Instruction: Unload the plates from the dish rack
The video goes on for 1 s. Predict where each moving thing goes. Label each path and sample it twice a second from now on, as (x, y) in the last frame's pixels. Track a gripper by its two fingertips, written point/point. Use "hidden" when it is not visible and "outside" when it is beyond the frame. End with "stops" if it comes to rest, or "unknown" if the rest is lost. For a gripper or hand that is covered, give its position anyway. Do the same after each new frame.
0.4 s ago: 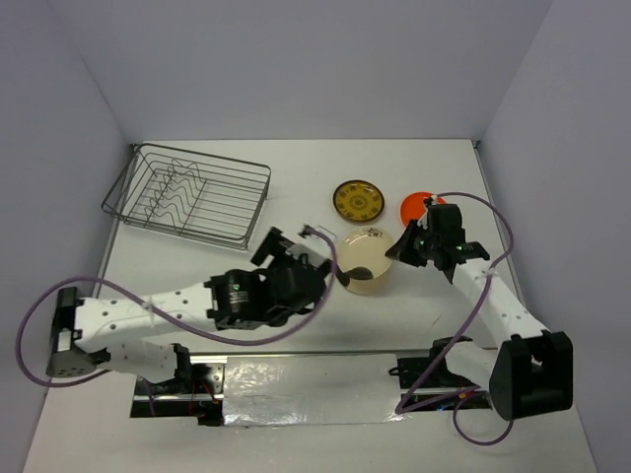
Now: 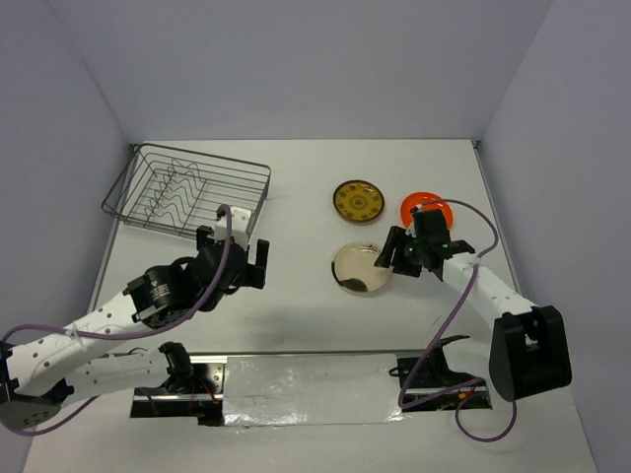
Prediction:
robot's left gripper: (229, 251)/(266, 261) (201, 229)/(238, 225) (162, 251)/(200, 244)
robot's right gripper: (375, 264)/(393, 270) (391, 253)/(414, 256) (440, 239)/(481, 245)

